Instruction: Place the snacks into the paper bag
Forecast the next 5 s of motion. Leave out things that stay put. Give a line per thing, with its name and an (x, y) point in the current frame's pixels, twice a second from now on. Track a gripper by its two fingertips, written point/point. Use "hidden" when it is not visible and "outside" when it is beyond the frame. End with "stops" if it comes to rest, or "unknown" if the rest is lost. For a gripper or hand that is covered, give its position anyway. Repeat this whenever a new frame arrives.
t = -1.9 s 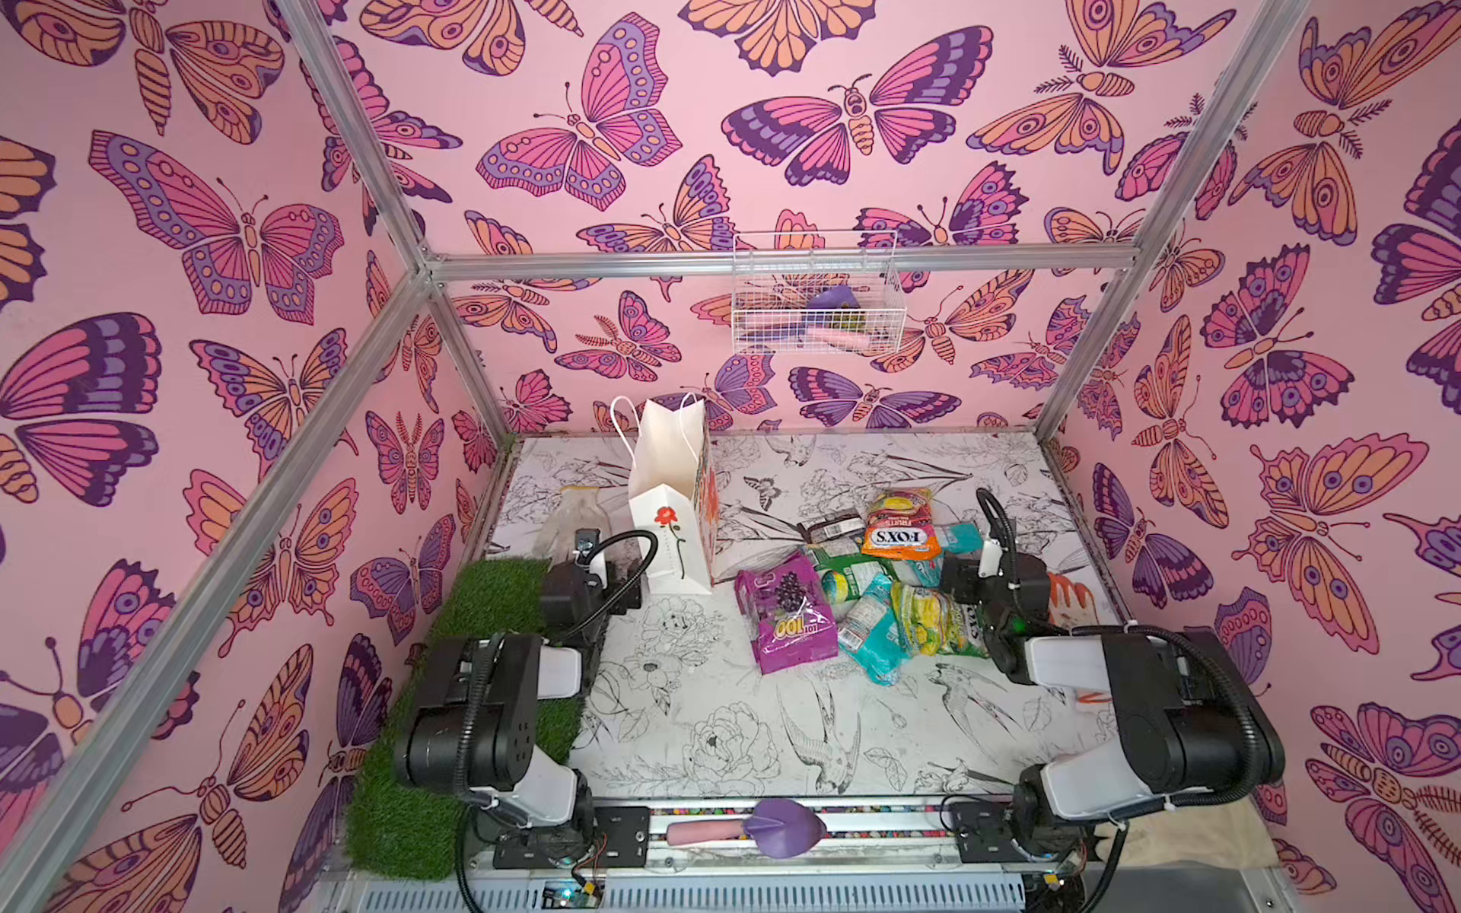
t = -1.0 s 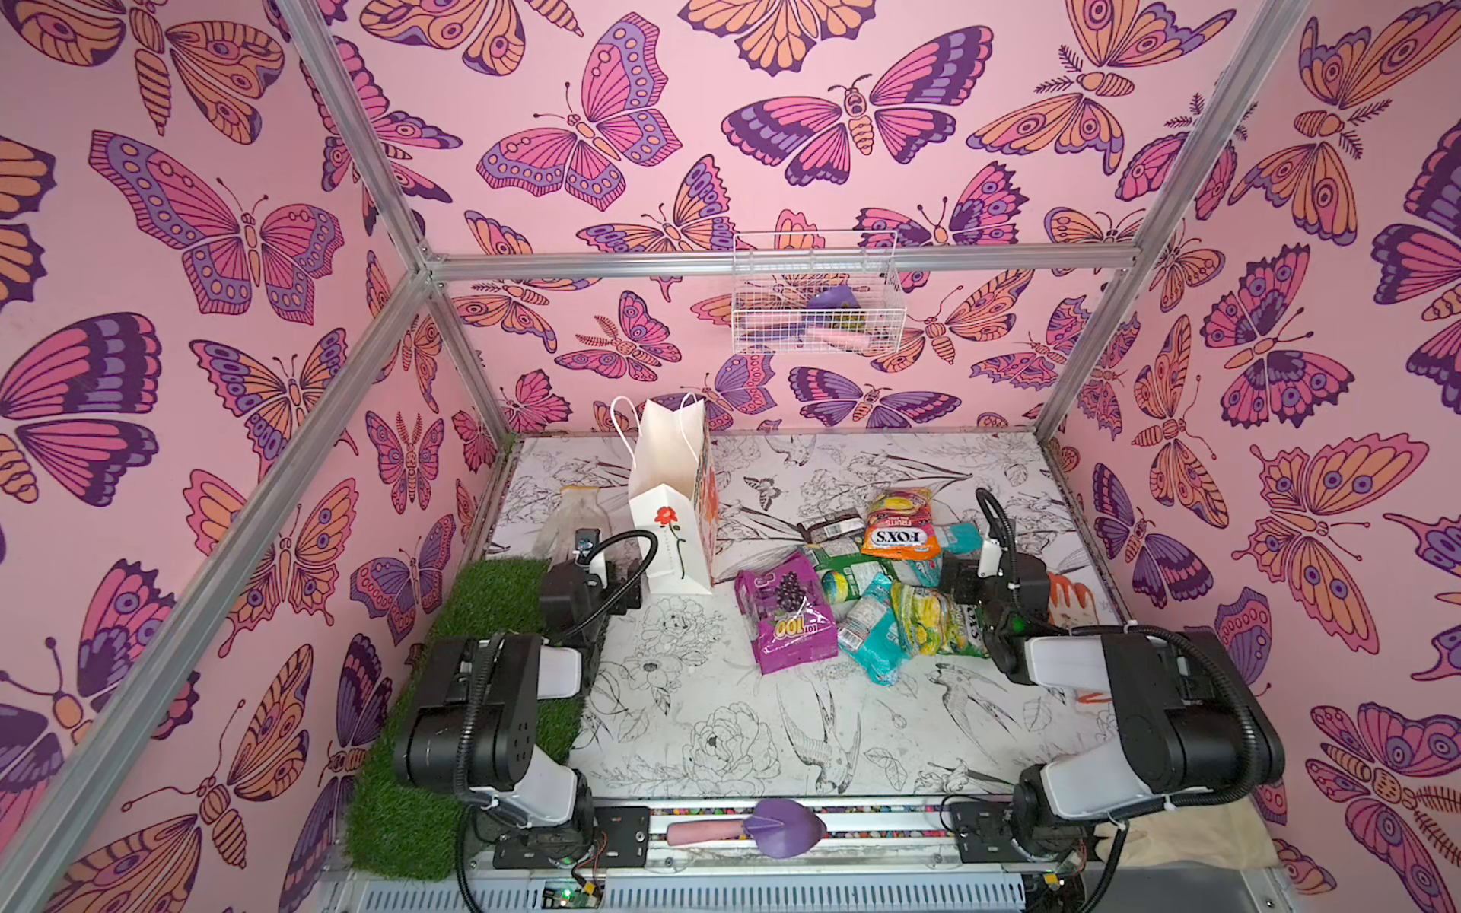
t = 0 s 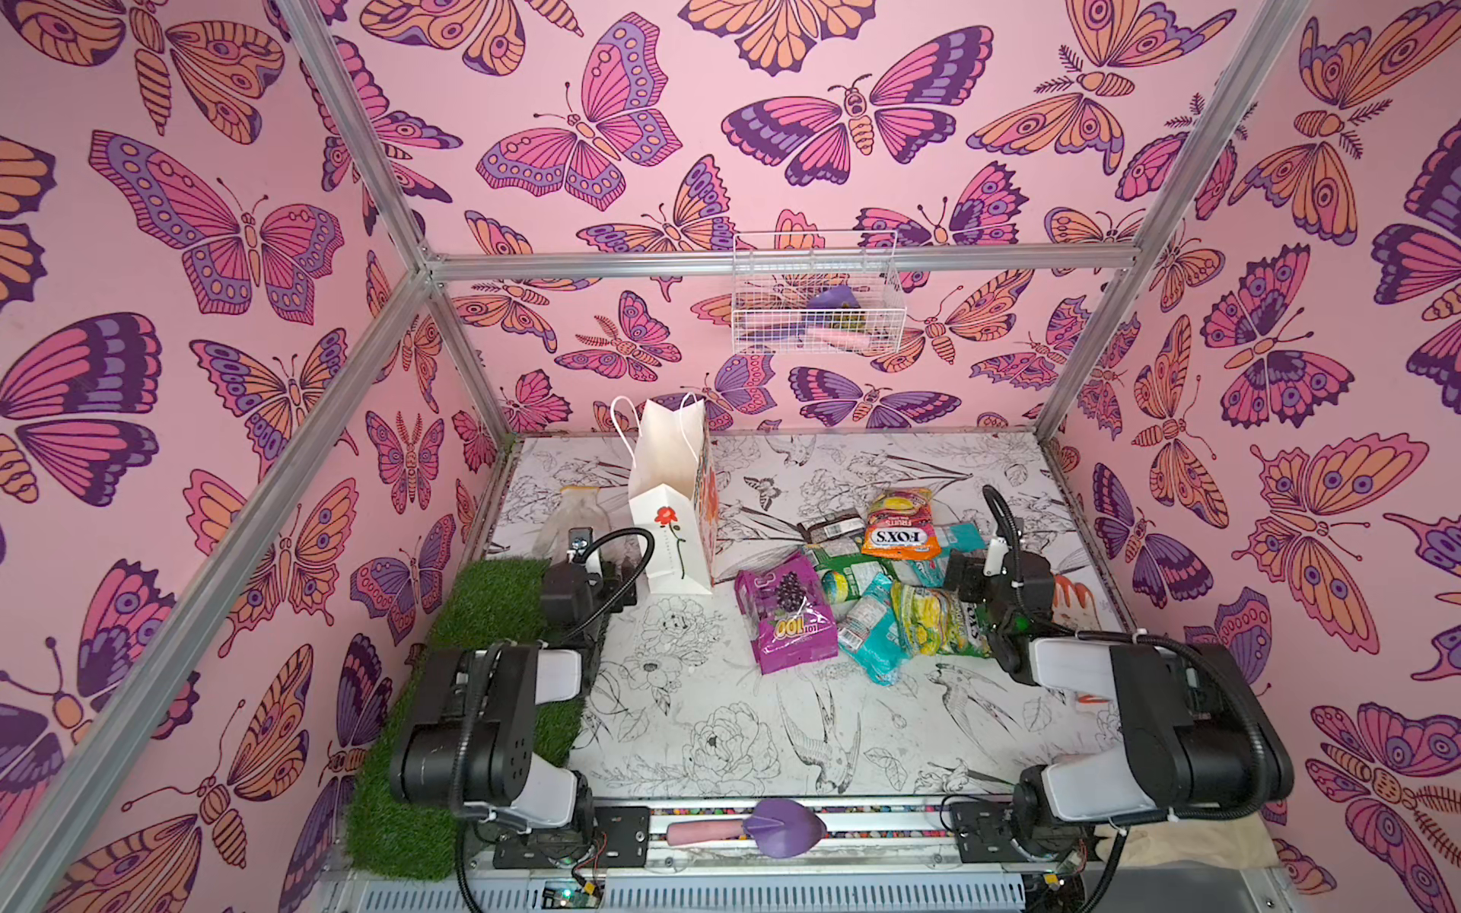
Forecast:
robot's left gripper: (573, 561)/(627, 560) (543, 523)/(604, 508) (541, 562)/(599, 534) (551, 617)/(612, 596) (569, 623)/(629, 609) (583, 626)/(643, 617) stops
robot's right gripper: (953, 552)/(1011, 557) (965, 521)/(1026, 525) (1019, 484)/(1068, 523) (957, 522)/(1004, 554) (920, 571)/(973, 595) (910, 587)/(961, 607) (903, 594)/(953, 611) (867, 617)/(915, 629) (820, 604)/(859, 606) (805, 608)/(837, 608) (802, 616)/(818, 616)

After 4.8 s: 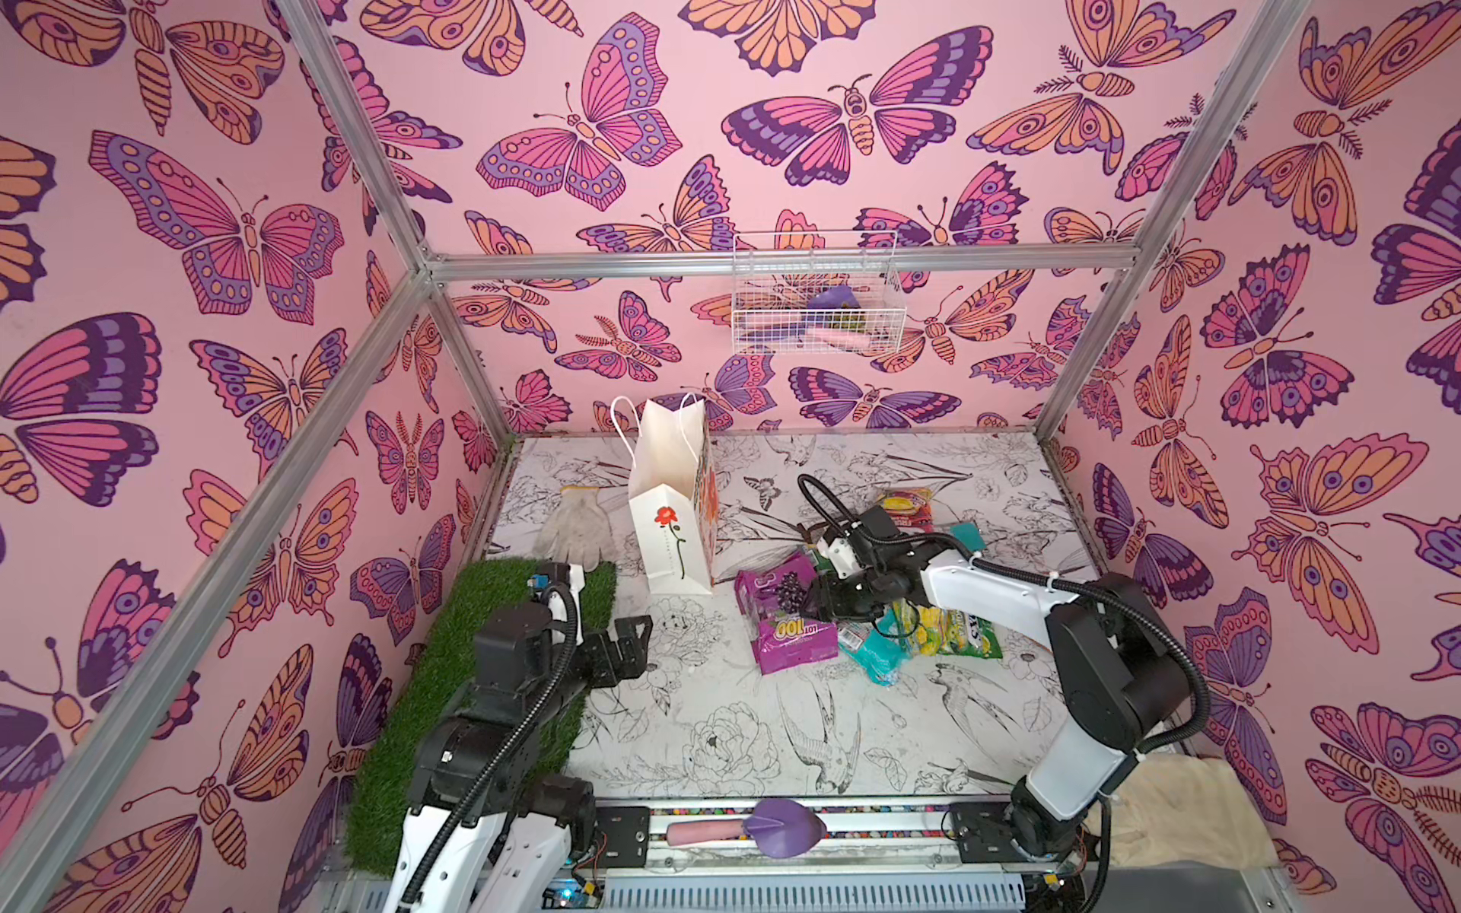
purple snack pouch: (788, 612) (792, 608) (797, 604) (796, 578) (790, 536) (771, 472) (720, 437) (680, 412) stops
robot's right gripper: (802, 613)/(828, 613) (808, 618)/(811, 618) (812, 611)/(813, 611) (808, 578)/(809, 578) (803, 529)/(804, 529) (785, 463)/(786, 462) (716, 419)/(717, 417) (679, 400)/(680, 399) (657, 385)/(659, 384) (661, 399)/(662, 398) (650, 419)/(651, 418)

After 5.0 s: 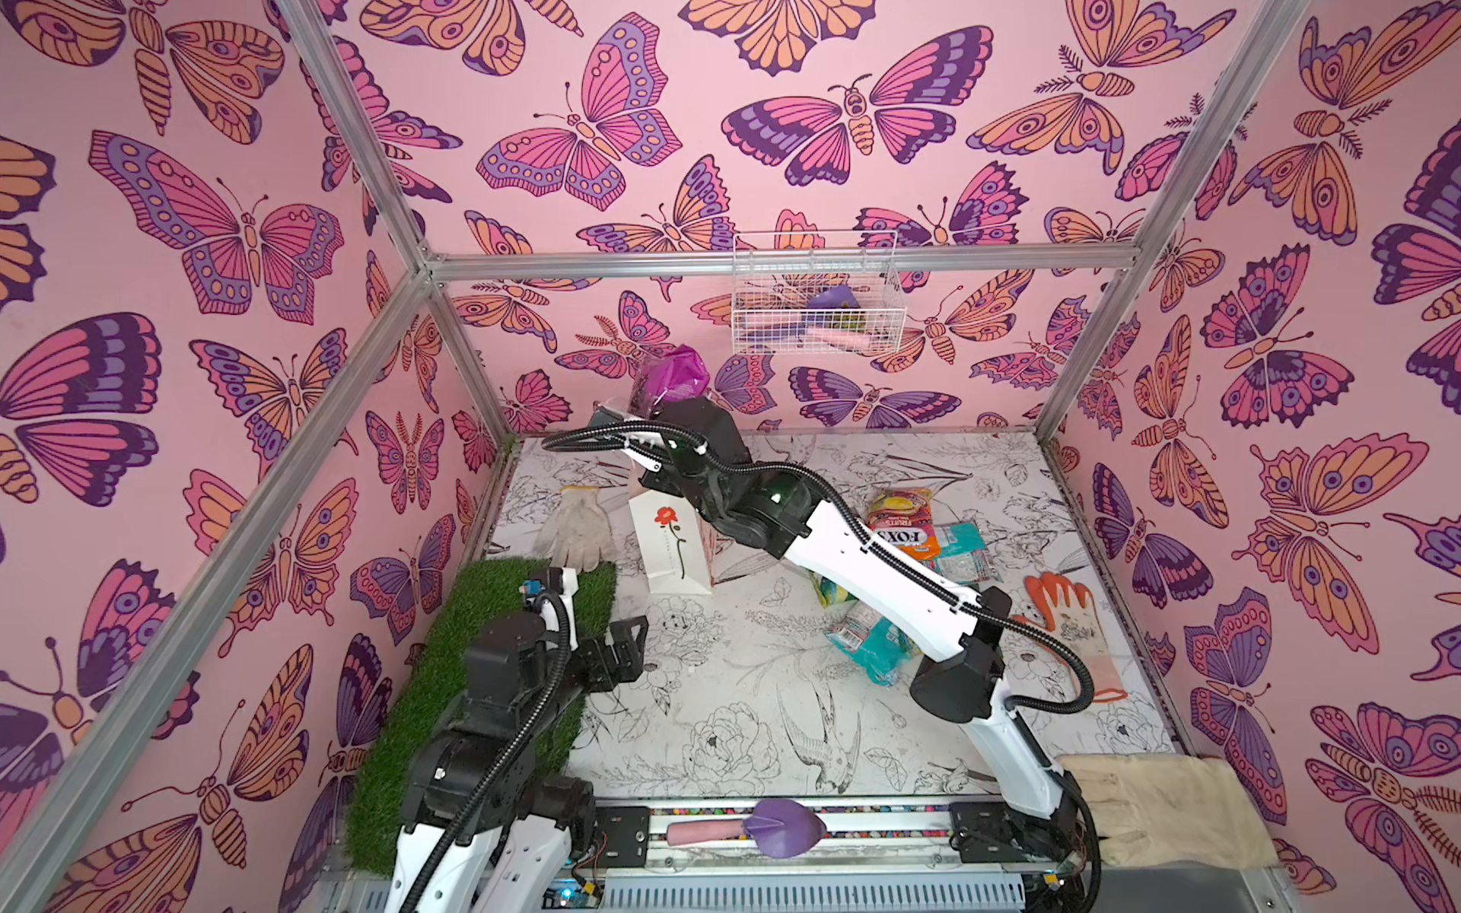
purple snack pouch: (669, 411) (677, 418) (686, 424) hidden hidden hidden hidden (678, 498) stops
robot's right gripper: (650, 419)/(651, 418) (660, 433)/(661, 431) (668, 437)/(668, 435) (667, 432)/(671, 424) (665, 418)/(671, 405) (666, 431)/(693, 387) (715, 467)/(763, 411) (818, 496)/(880, 459) (854, 552)/(916, 534) (843, 606)/(901, 591) (838, 640)/(889, 616)

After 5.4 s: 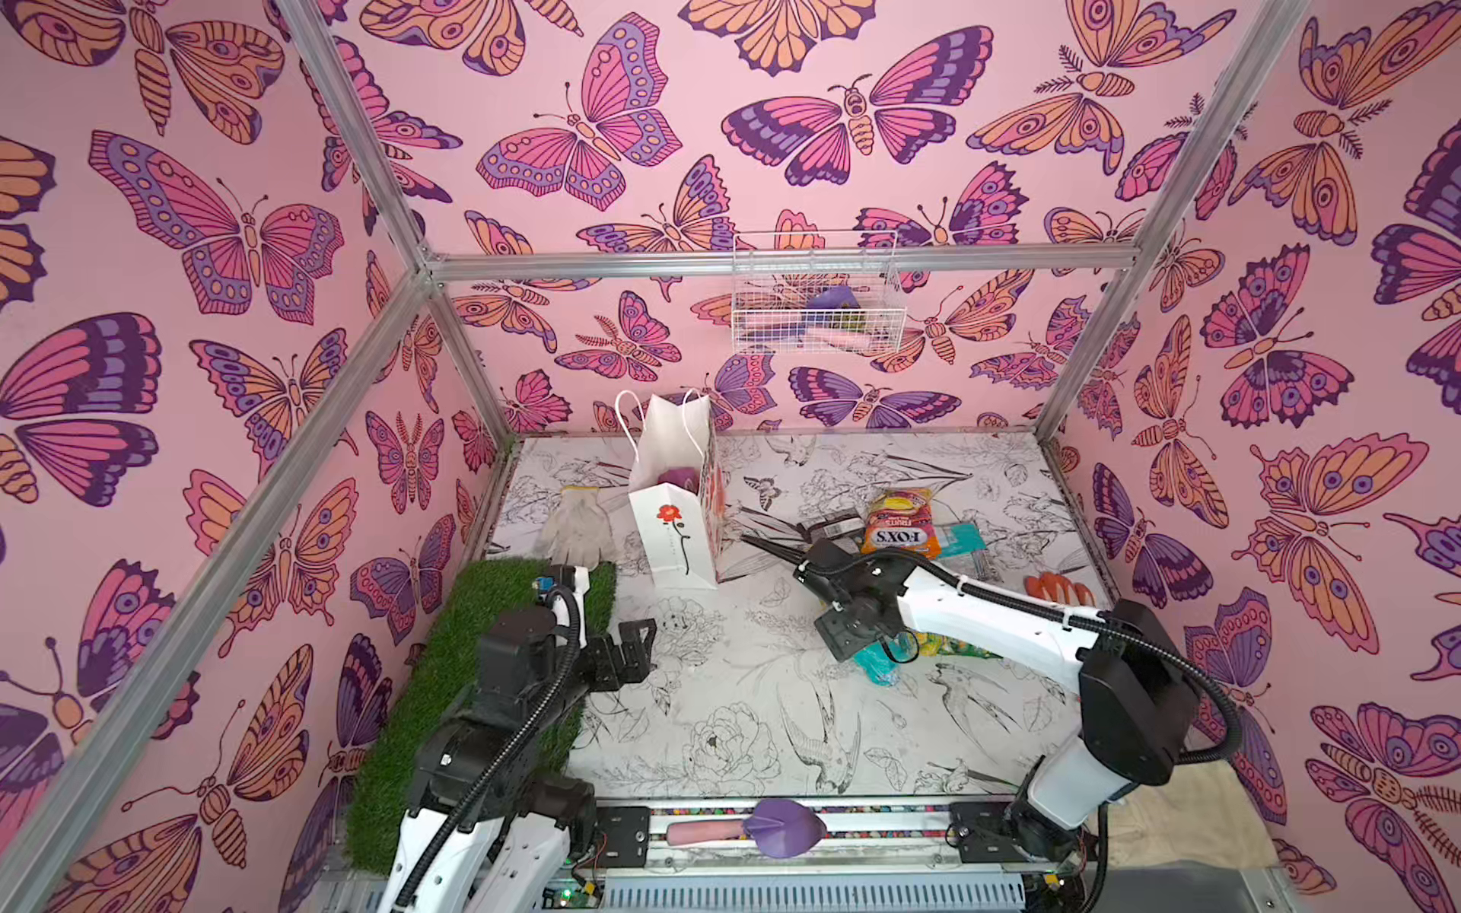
teal snack packet: (870, 639) (870, 639) (873, 641) (874, 640) (870, 635) (860, 631) (845, 624) (815, 603) (791, 578) (763, 538) (733, 511)
robot's right gripper: (840, 640)/(882, 613) (836, 654)/(875, 624) (844, 658)/(876, 628) (856, 648)/(871, 632) (854, 641)/(863, 632) (842, 629)/(853, 621) (834, 622)/(845, 614) (800, 596)/(812, 589) (783, 574)/(795, 566) (754, 539)/(766, 531) (728, 512)/(740, 505)

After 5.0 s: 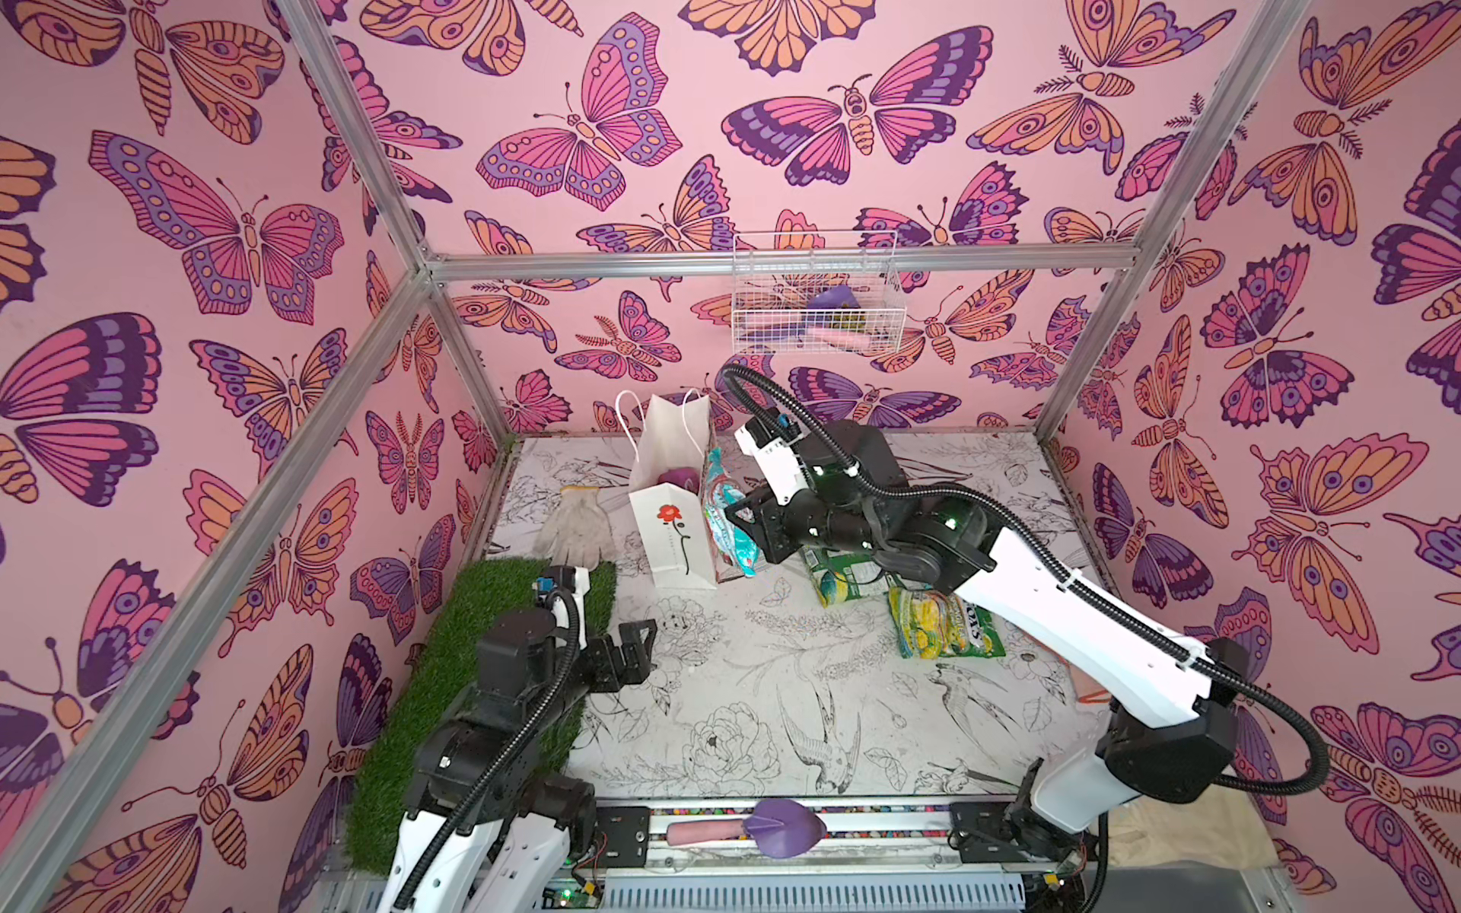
teal snack packet: (733, 511) (692, 475) (684, 461) (676, 447) (672, 439) (674, 444) (679, 462) (680, 469) stops
robot's left gripper: (595, 628)/(654, 624) (595, 628)/(654, 624) (594, 628)/(653, 624) (594, 628)/(653, 624) (594, 628)/(653, 624) (594, 628)/(653, 624) (594, 628)/(653, 624) (594, 628)/(653, 624) (594, 628)/(653, 624) (616, 632)/(669, 633) (708, 634)/(759, 649)
robot's right gripper: (728, 512)/(740, 505) (688, 474)/(700, 467) (658, 436)/(671, 429) (660, 437)/(673, 431) (665, 436)/(679, 430) (670, 433)/(683, 429) (665, 434)/(687, 427) (661, 433)/(687, 424) (666, 448)/(709, 432) (758, 500)/(818, 478) (899, 552)/(963, 551)

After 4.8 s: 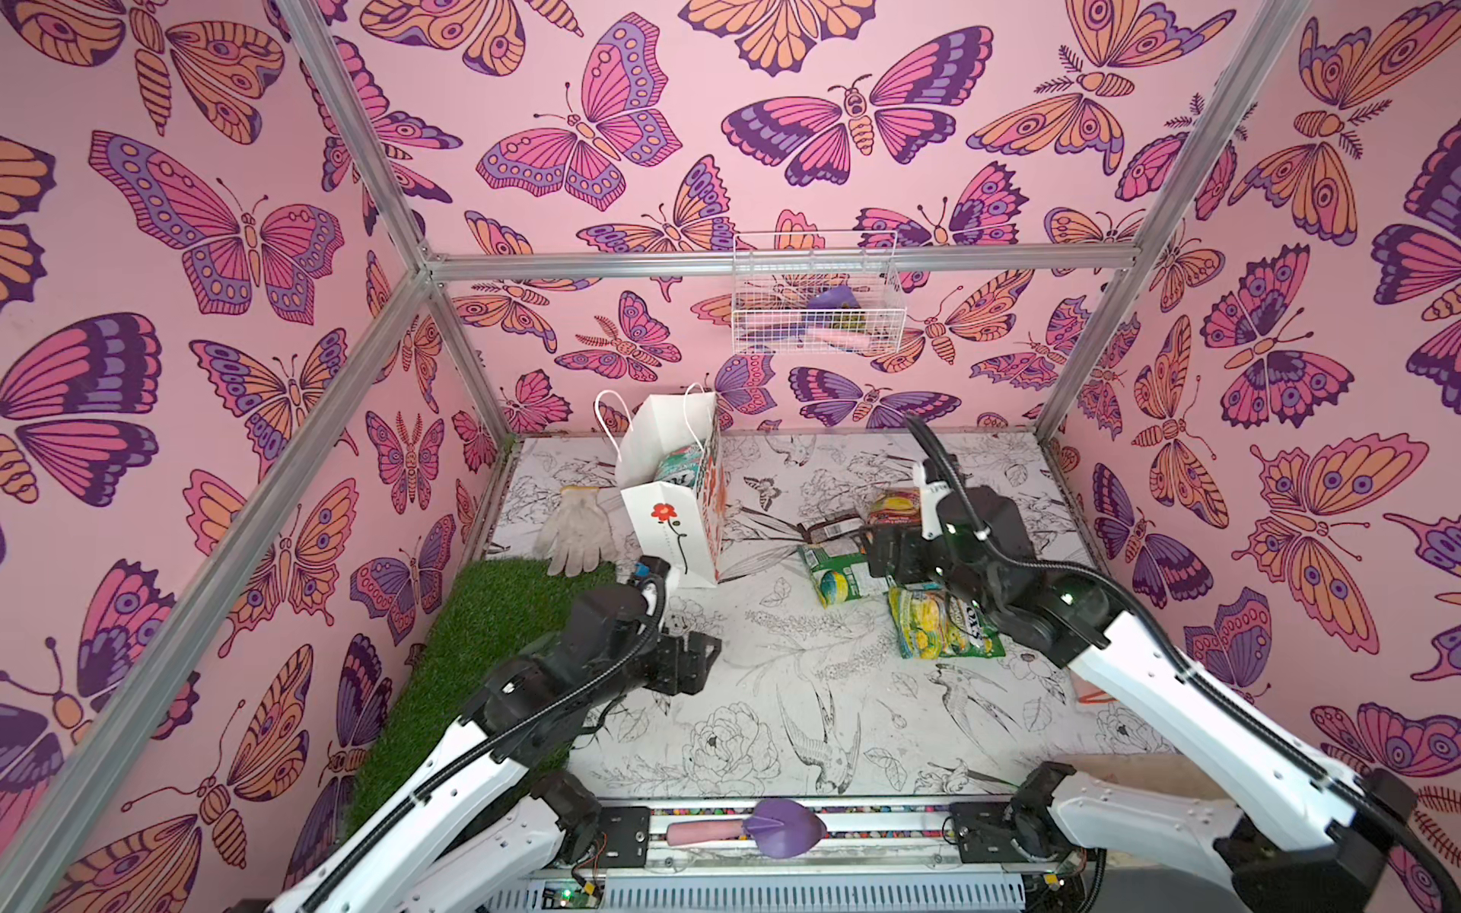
yellow-green candy packet: (945, 621) (945, 621) (945, 621) (945, 621) (945, 621) (946, 621) (947, 621) (949, 621) (947, 621) (927, 614) (898, 582)
robot's left gripper: (668, 633)/(719, 644) (761, 624)/(811, 638) (824, 611)/(871, 620) (857, 612)/(901, 619) (870, 619)/(914, 623) (878, 623)/(921, 626) (888, 620)/(929, 622) (899, 622)/(932, 622) (910, 627)/(913, 627) (902, 615)/(903, 616) (883, 579)/(885, 580)
robot's right gripper: (862, 531)/(924, 525) (938, 574)/(1004, 581) (1026, 593)/(1100, 622) (1072, 610)/(1152, 643) (1078, 627)/(1159, 655) stops

